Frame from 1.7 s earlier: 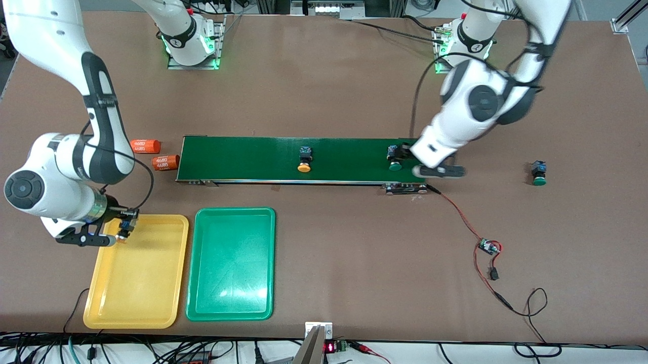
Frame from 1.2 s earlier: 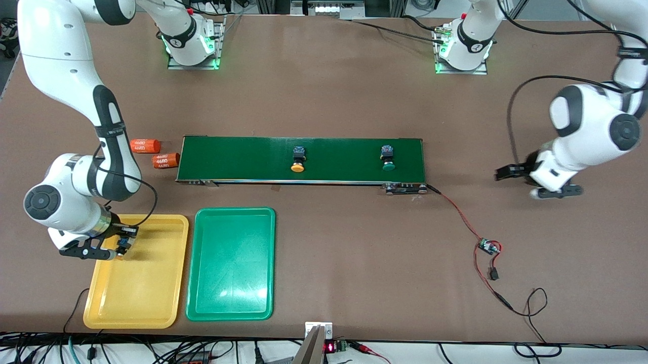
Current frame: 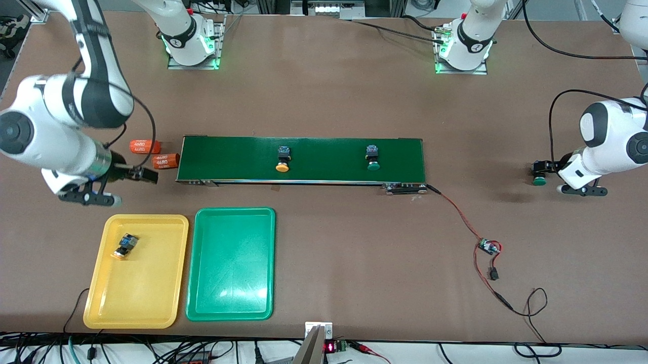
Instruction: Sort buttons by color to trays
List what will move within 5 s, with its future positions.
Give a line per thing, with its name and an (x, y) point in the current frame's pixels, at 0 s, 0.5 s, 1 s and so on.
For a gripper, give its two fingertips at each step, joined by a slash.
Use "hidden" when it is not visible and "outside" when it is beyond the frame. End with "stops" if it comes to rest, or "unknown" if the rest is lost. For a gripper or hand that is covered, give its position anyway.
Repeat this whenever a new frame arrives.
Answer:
yellow push button: (283, 160) (277, 160) (271, 160) (264, 160) (258, 159) (252, 159) (245, 159) (238, 159) (232, 159) (228, 163) (196, 187)
green push button: (373, 158) (366, 158) (360, 158) (353, 158) (347, 158) (341, 158) (334, 157) (328, 157) (322, 157) (316, 157) (309, 157)
green push button: (540, 173) (540, 174) (540, 175) (538, 182) hidden hidden hidden (395, 154) (395, 154) (393, 156) (386, 156)
robot's left gripper: (536, 171)/(562, 172) (529, 169)/(555, 172) (531, 166)/(544, 168) (528, 178)/(538, 181) (463, 167)/(472, 172) (408, 150)/(418, 152) (396, 145)/(406, 146) (394, 149)/(403, 148) (392, 149)/(403, 149) (391, 160)/(419, 160) (466, 189)/(497, 187)
robot's right gripper: (124, 176)/(155, 180) (127, 139)/(157, 141) (168, 130)/(196, 134) (191, 136)/(219, 139) (203, 145)/(230, 145) (205, 151)/(233, 151) (215, 151)/(242, 151) (217, 153)/(244, 152) (223, 157)/(245, 156) (226, 161)/(238, 161) (190, 184)/(203, 184)

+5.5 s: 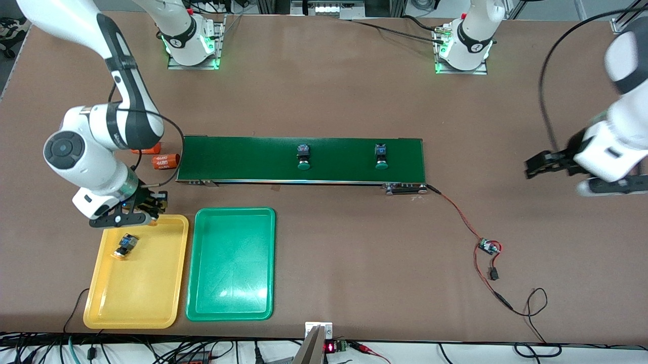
yellow push button: (154, 212) (148, 225) (145, 231) stops
green push button: (304, 157) (297, 157) (291, 157) (285, 157) (279, 157) (273, 157) (267, 157) (261, 157) (255, 157) (249, 157) (245, 157)
green push button: (381, 156) (374, 156) (369, 156) (363, 156) (357, 156) (351, 156) (345, 156) (339, 156) (333, 156) (327, 156) (322, 156)
robot's left gripper: (528, 175)/(565, 173) (562, 161)/(602, 159) (552, 159)/(593, 159) (556, 156)/(597, 155) (556, 150)/(597, 148) (556, 127)/(596, 125) (559, 135)/(600, 133) (568, 149)/(610, 147) (571, 149)/(614, 146) (567, 149)/(609, 147) (559, 153)/(601, 152)
robot's right gripper: (149, 211)/(163, 209) (139, 226)/(151, 225) (137, 232)/(150, 232) (132, 233)/(155, 233) (123, 220)/(153, 220) (141, 174)/(172, 174) (179, 148)/(208, 150) (200, 147)/(228, 151) (222, 155)/(249, 157) (234, 153)/(260, 155) (242, 157)/(257, 158)

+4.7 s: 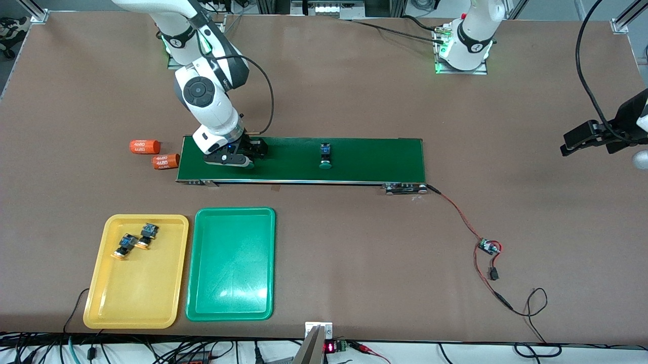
green push button: (247, 157) (244, 157) (224, 180) (210, 207) (205, 228) (215, 231) (219, 235) stops
green push button: (325, 156) (320, 156) (314, 156) (308, 156) (302, 156) (296, 156) (290, 156) (284, 156) (278, 155) (271, 155) (266, 155)
robot's right gripper: (236, 155)/(261, 156) (243, 158)/(254, 159) (228, 175)/(240, 175) (190, 218)/(203, 218) (199, 231)/(211, 231) (208, 233)/(223, 233) (205, 233)/(232, 232) (200, 207)/(228, 209) (219, 162)/(247, 165) (234, 151)/(261, 154) (240, 149)/(266, 149)

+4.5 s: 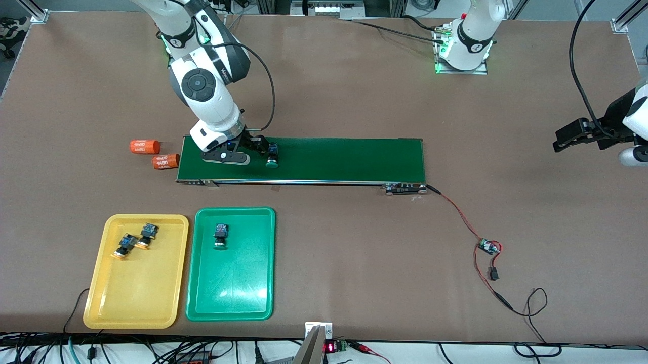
green push button: (271, 155) (266, 155) (260, 155) (254, 155) (241, 171) (226, 190) (225, 223) (235, 236) (242, 238) (249, 236) (253, 236)
robot's right gripper: (234, 151)/(261, 154) (240, 148)/(266, 149) (239, 150)/(265, 149) (240, 152)/(259, 152) (239, 160)/(248, 160) (220, 188)/(231, 188) (224, 226)/(234, 226) (234, 239)/(244, 239) (227, 240)/(250, 239) (209, 234)/(238, 233) (141, 191)/(176, 192)

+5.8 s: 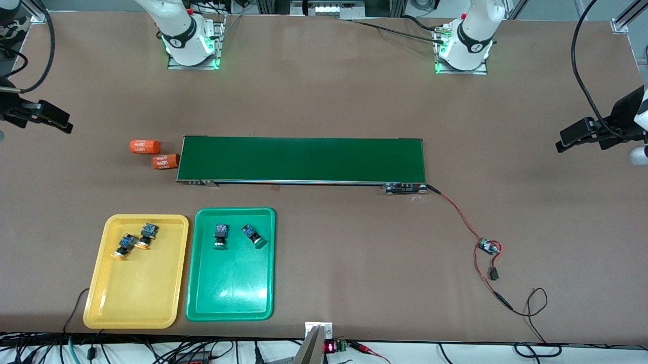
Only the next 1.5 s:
robot's right gripper: (27, 125)/(69, 130) (29, 122)/(70, 127) (36, 122)/(77, 126) (46, 124)/(86, 127)

